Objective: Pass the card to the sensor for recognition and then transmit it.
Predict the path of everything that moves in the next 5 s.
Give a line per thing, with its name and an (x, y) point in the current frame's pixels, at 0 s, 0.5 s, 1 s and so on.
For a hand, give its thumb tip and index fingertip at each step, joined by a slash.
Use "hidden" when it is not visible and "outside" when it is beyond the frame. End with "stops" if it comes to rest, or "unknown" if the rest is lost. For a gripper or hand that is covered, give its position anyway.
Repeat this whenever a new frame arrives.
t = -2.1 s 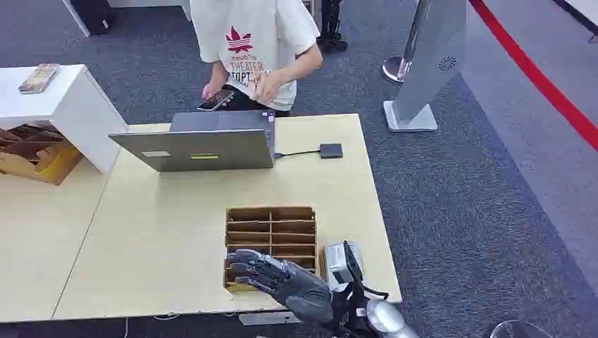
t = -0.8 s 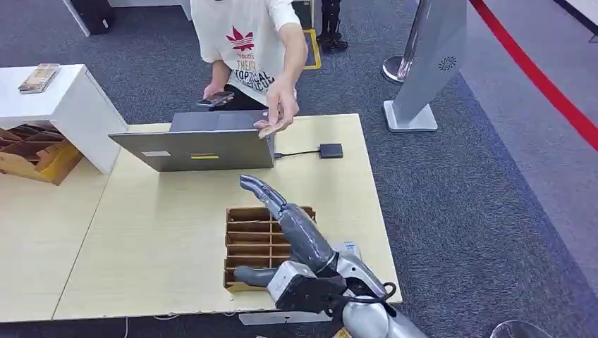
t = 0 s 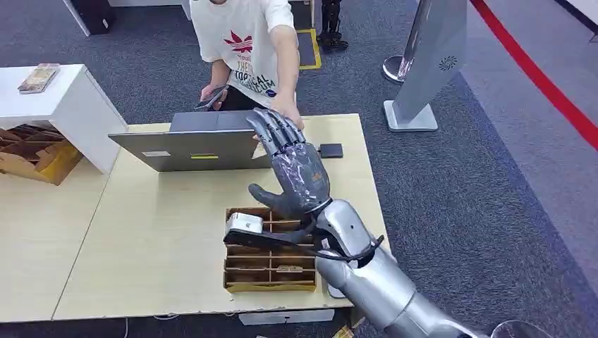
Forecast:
yellow printed card: (263, 147) (266, 152) (271, 152) (274, 153) (287, 167) (302, 185) (317, 203) (325, 215) (333, 225) (342, 233) (355, 237)
black smartphone: (213, 97) (212, 97) (209, 99) (181, 114) (177, 111) (182, 102) (186, 93) (197, 95) (211, 98) (218, 101) (218, 102)
robot hand: (250, 188)/(247, 119) (268, 168)/(257, 133) (272, 158)/(266, 140) (273, 157)/(269, 142) (289, 169)/(287, 155) (309, 184)/(308, 172) (328, 200)/(330, 189) (337, 211)/(340, 201) (344, 222)/(347, 212) (352, 230)/(355, 220) (364, 234)/(366, 224)
human hand on the left: (203, 96)/(217, 104) (202, 97)/(215, 104) (198, 99)/(213, 104) (178, 112)/(185, 117) (173, 107)/(181, 115) (173, 98)/(184, 108) (174, 89)/(187, 101) (185, 91)/(201, 102) (198, 97)/(217, 104) (206, 100)/(226, 106) (206, 100)/(225, 106)
human hand on the right: (269, 134)/(257, 138) (267, 138)/(254, 140) (277, 141)/(279, 145) (282, 134)/(295, 138) (284, 131)/(298, 137) (287, 129)/(297, 137) stops

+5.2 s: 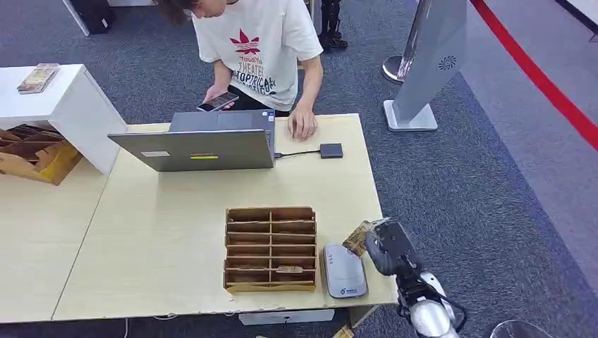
yellow printed card: (360, 238) (344, 251) (343, 253) (350, 256) (351, 256) (351, 258) (352, 259) (352, 259) (353, 257) stops
robot hand: (368, 236)/(370, 226) (353, 247)/(358, 238) (352, 249)/(357, 239) (355, 249)/(361, 234) (356, 250)/(361, 234) (356, 251)/(362, 235) (357, 252)/(363, 235) (357, 252)/(363, 235) (359, 251)/(365, 234) (361, 249)/(367, 233) (363, 248)/(370, 232)
human hand on the left: (206, 100)/(225, 106) (204, 100)/(224, 106) (205, 99)/(224, 106) (221, 98)/(225, 106) (221, 97)/(226, 106) (225, 97)/(227, 106) (227, 92)/(229, 106) (224, 96)/(227, 106) (220, 96)/(227, 106) (216, 96)/(228, 106) (214, 96)/(228, 106)

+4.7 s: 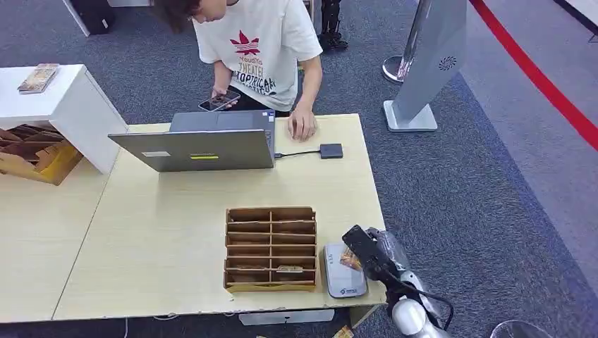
yellow printed card: (355, 256) (357, 255) (358, 255) (360, 249) (361, 219) (354, 177) (282, 136) (270, 121) (282, 124) (290, 127) (296, 130)
robot hand: (362, 248)/(368, 232) (365, 248)/(371, 232) (364, 248)/(371, 232) (366, 242)/(372, 230) (369, 216)/(374, 206) (368, 177)/(369, 166) (295, 135)/(294, 121) (281, 125)/(276, 107) (288, 129)/(285, 112) (277, 162)/(280, 130) (261, 201)/(272, 149)
human hand on the left: (214, 96)/(228, 106) (214, 95)/(227, 106) (210, 96)/(226, 106) (206, 96)/(225, 105) (207, 96)/(224, 105) (211, 98)/(225, 105) (204, 97)/(222, 106) stops
human hand on the right: (291, 128)/(296, 138) (291, 128)/(296, 138) (291, 128)/(296, 138) (291, 128)/(297, 138) (292, 128)/(297, 138) (292, 128)/(297, 138) (292, 126)/(298, 136) (274, 108)/(274, 117) (281, 115)/(286, 123) (288, 122)/(295, 128) (294, 127)/(302, 131)

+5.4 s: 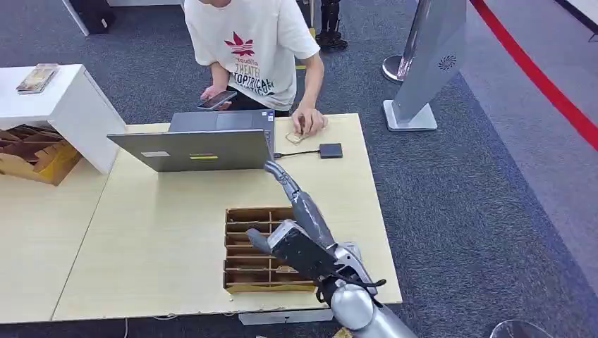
yellow printed card: (292, 221) hidden (292, 221) (290, 222) (290, 222) (290, 222) (290, 222) (298, 218) (303, 216) stops
robot hand: (249, 232)/(265, 165) (270, 225)/(268, 210) (266, 234)/(262, 216) (265, 230)/(261, 219) (268, 234)/(263, 217) (273, 235)/(269, 218) (278, 234)/(273, 216) (287, 223)/(284, 213) (292, 218)/(290, 211) stops
human hand on the right: (298, 132)/(306, 134) (294, 136)/(304, 144) (305, 199)/(322, 211) (301, 204)/(318, 218) (320, 217)/(348, 236) (332, 231)/(360, 253) (331, 168)/(341, 176) (248, 65)/(242, 68) (211, 21)/(200, 22) (217, 20)/(208, 19) (222, 19)/(214, 17)

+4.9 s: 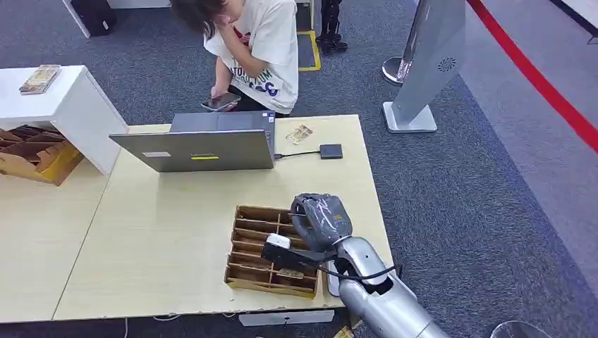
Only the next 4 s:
yellow printed card: (305, 216) (305, 216) (300, 216) (307, 174) (308, 163) (307, 162) (304, 157) (288, 133) (267, 130)
robot hand: (294, 218)/(292, 210) (294, 218)/(292, 210) (291, 215)/(292, 207) (324, 182)/(322, 175) (334, 174)/(331, 168) (335, 174)/(332, 168) (331, 168)/(328, 162) (311, 139)/(309, 133) (285, 152)/(285, 118)
human hand on the right: (222, 19)/(214, 17) (222, 19)/(214, 17) (220, 16)/(211, 15) (226, 41)/(215, 49) (259, 84)/(258, 106) (290, 112)/(286, 137) (303, 116)/(278, 128) (303, 126)/(281, 137) (273, 123)/(273, 133)

